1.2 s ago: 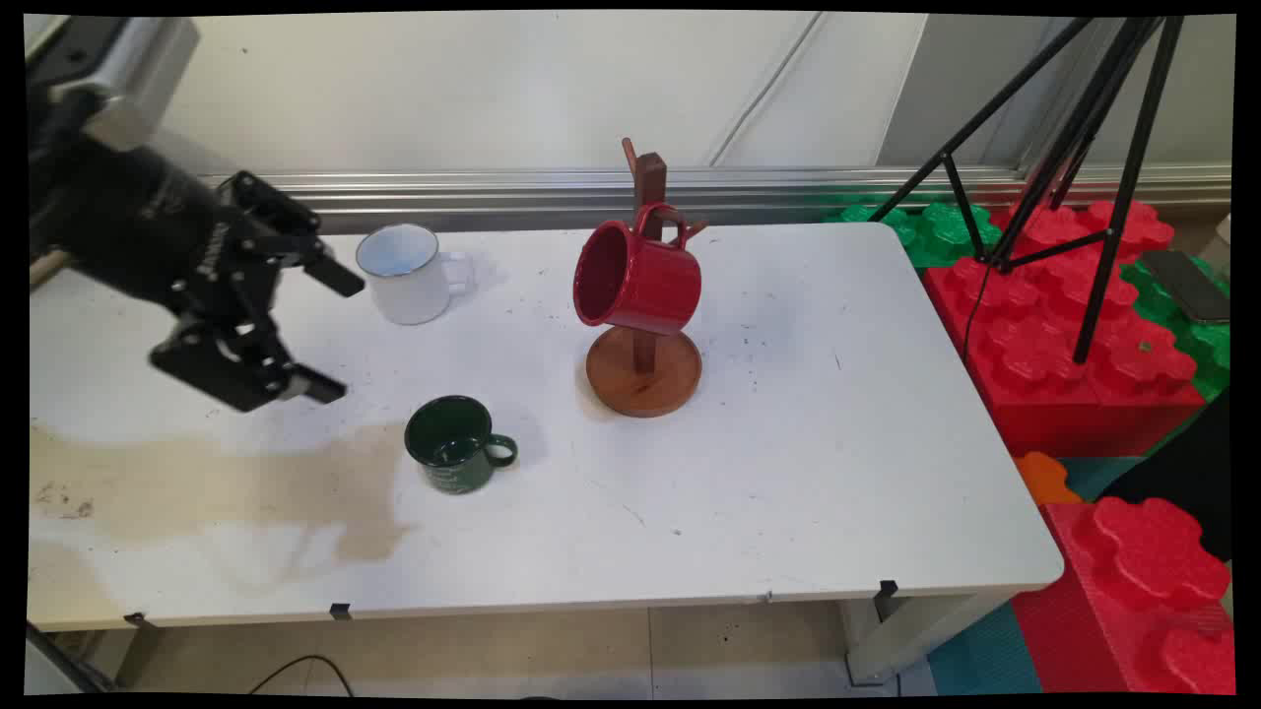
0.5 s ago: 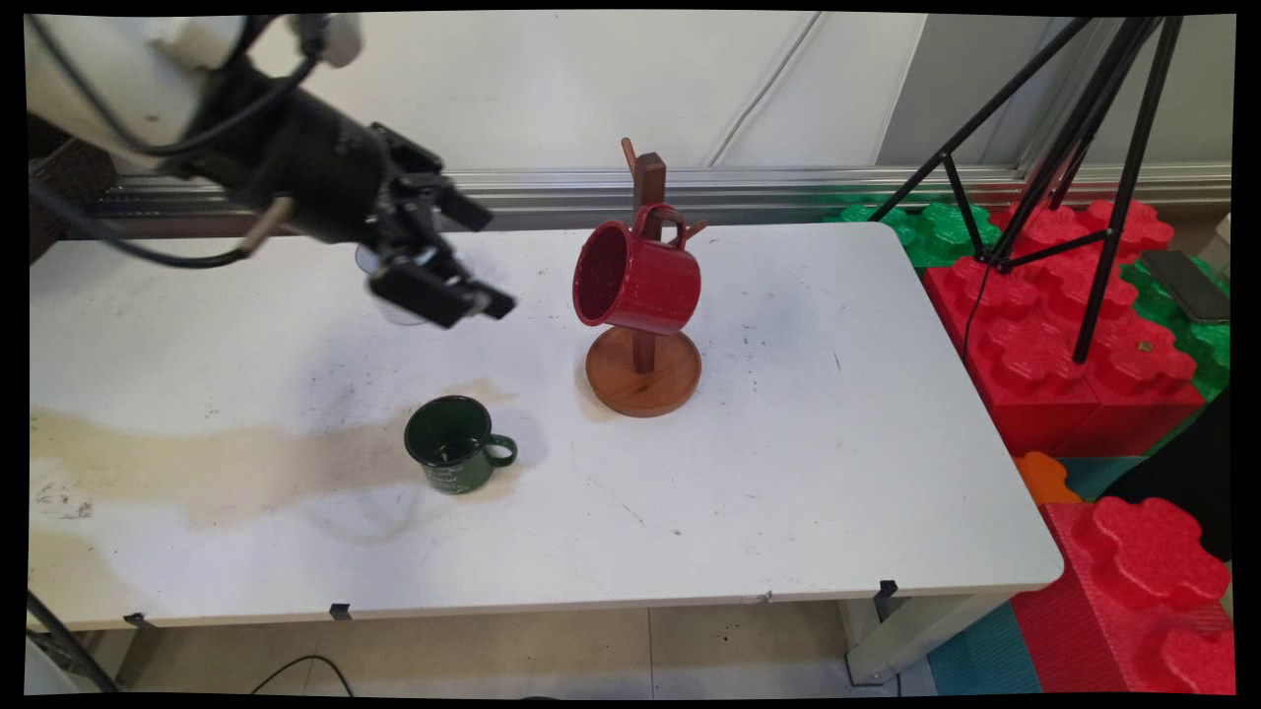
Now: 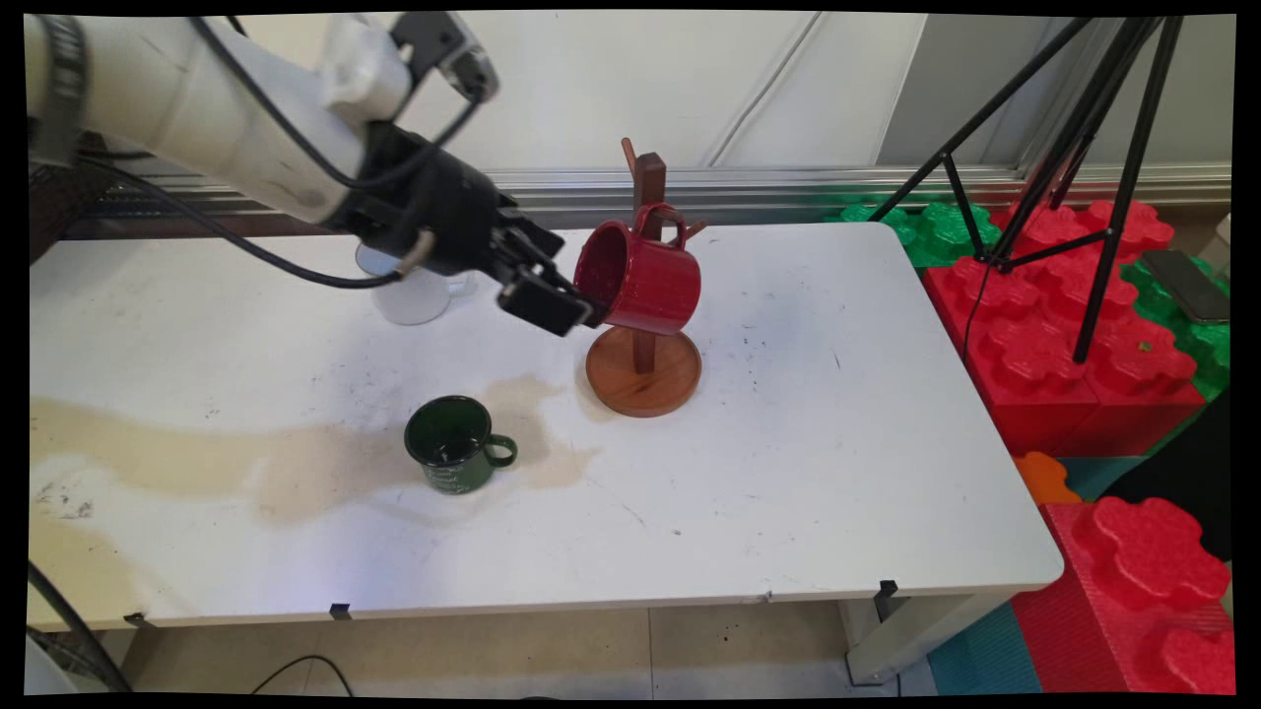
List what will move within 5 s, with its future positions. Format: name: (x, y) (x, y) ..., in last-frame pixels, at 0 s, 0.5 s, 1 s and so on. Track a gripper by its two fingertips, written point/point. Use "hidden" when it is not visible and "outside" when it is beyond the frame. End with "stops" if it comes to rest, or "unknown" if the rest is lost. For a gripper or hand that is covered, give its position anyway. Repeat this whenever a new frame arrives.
red mug: (638, 276) (638, 276) (638, 276) (637, 273) (638, 268) (661, 272) (694, 284) (631, 298) (529, 305) (413, 290) (329, 286)
robot gripper: (595, 317)/(560, 246) (649, 324)/(614, 263) (676, 322)/(641, 268) (676, 313)/(653, 280) (671, 304)/(661, 288) (693, 310)/(683, 295) (725, 327)/(714, 310) (654, 349)/(645, 330) (538, 361)/(533, 341) (410, 348)/(407, 329) (321, 342)/(319, 324)

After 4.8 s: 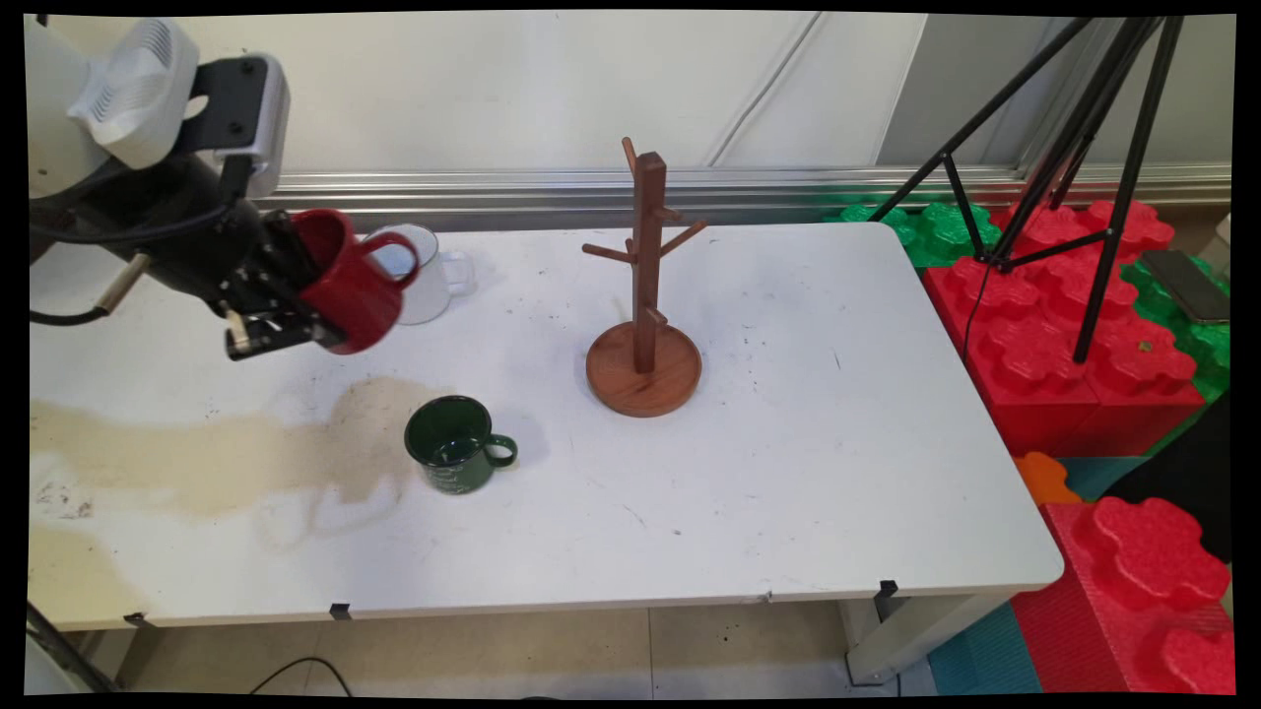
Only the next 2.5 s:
red mug: (345, 282) (306, 293) (309, 316) (322, 335) (332, 348) (335, 358)
robot gripper: (337, 339)/(335, 321) (296, 346)/(296, 328) (297, 362)/(299, 346) (311, 376)/(313, 362) (320, 387)/(322, 373) (323, 396)/(325, 382)

